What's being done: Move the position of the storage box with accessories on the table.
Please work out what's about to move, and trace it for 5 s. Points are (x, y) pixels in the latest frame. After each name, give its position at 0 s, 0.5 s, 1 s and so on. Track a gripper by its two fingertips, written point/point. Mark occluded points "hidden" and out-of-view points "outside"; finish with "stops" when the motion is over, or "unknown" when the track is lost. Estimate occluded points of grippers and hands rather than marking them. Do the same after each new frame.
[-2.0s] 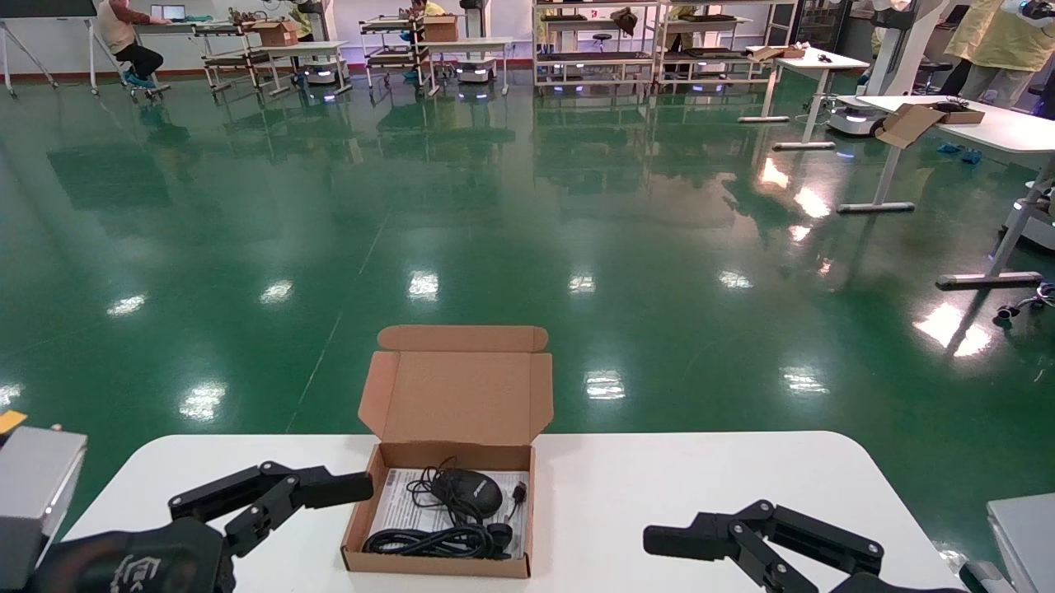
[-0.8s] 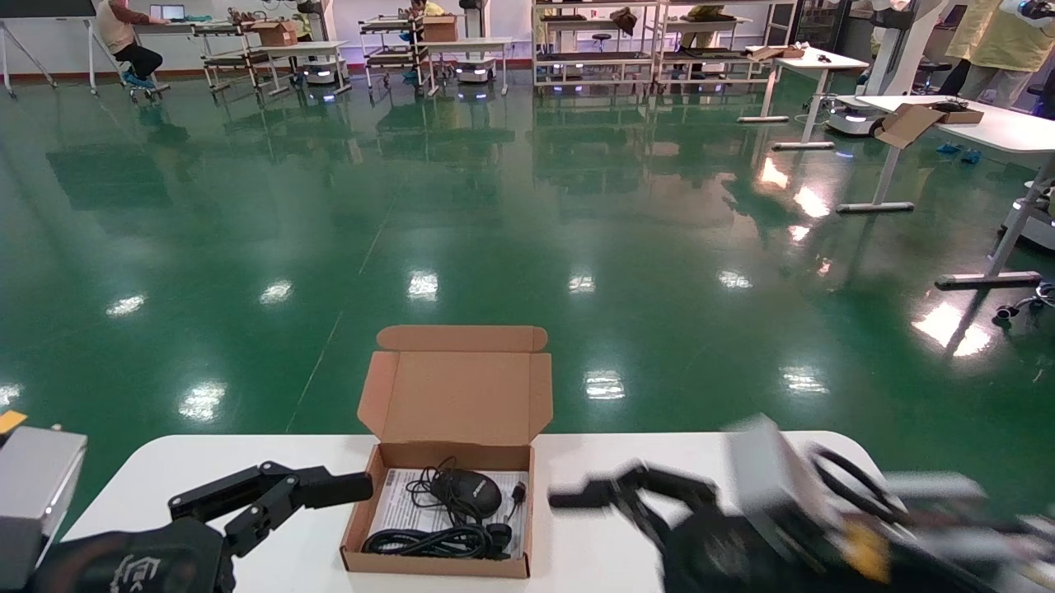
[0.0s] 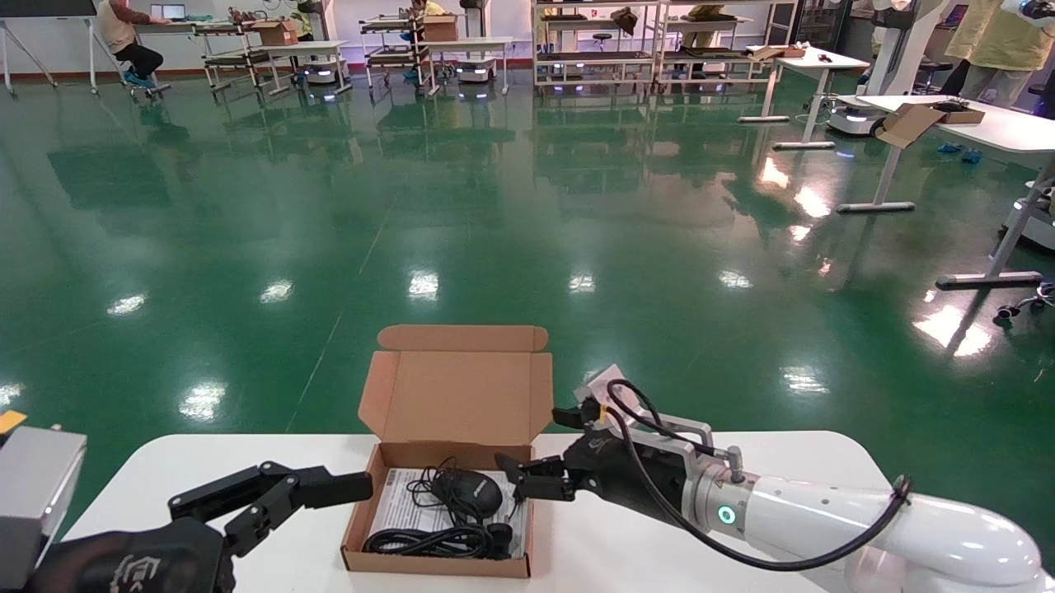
open cardboard box with accessories: (450, 453) (450, 453) (450, 453) (450, 453) (450, 453) (434, 462) (401, 491) (453, 440) (647, 307) (722, 324) (767, 379)
robot's right gripper: (504, 469)/(547, 428) (518, 506)/(562, 470) (516, 531)/(562, 497) (511, 538)/(558, 506) (514, 541)/(551, 517) (525, 539)/(543, 528) (536, 527)/(540, 524) (588, 443)/(590, 441) (767, 333)/(770, 332) (926, 368)/(930, 367) (929, 446)/(933, 446)

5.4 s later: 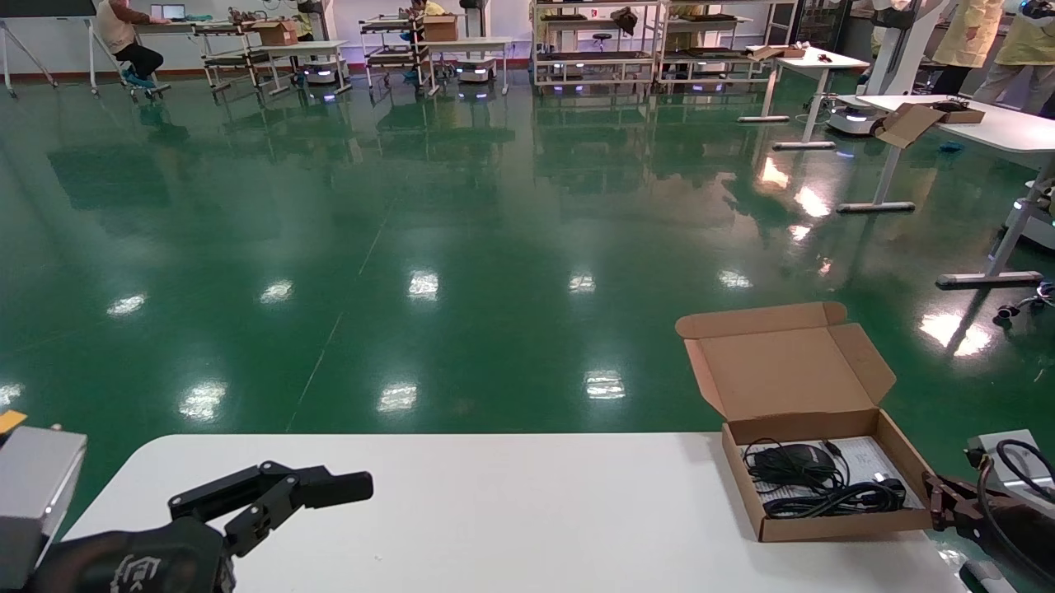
robot's right gripper: (923, 479)/(926, 478) (915, 498)/(918, 497) (913, 498)/(917, 497) (922, 495)/(937, 491) (931, 431)/(975, 423) (883, 245)/(949, 235) (836, 73)/(889, 70) (803, 111)/(851, 100) (745, 210)/(784, 178) (698, 360)/(725, 292) outside/(678, 470)

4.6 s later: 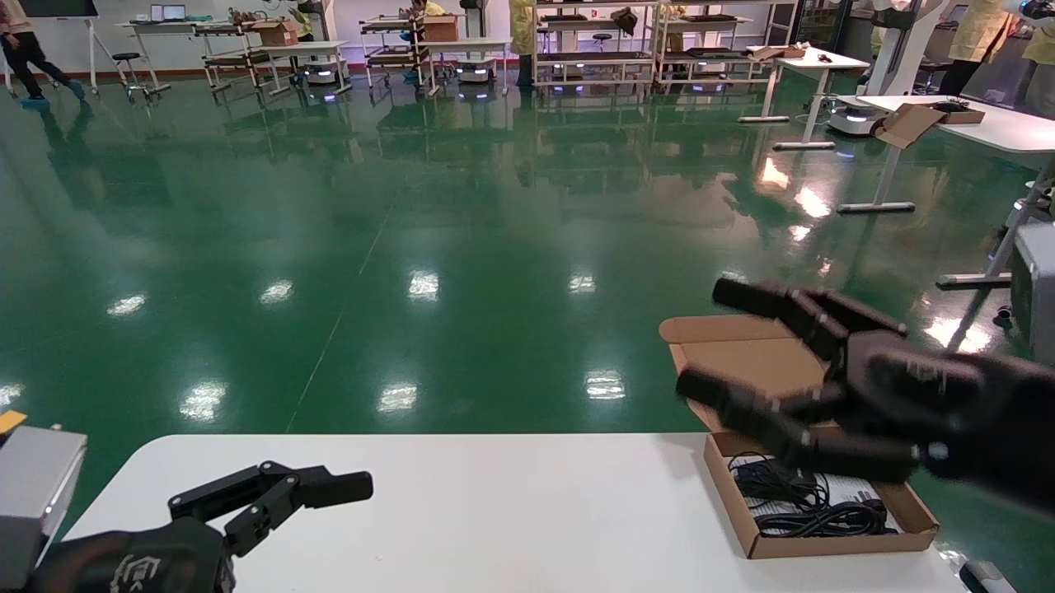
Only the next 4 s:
robot's right gripper: (691, 399)/(715, 322) outside/(671, 513) outside outside outside/(664, 590) stops

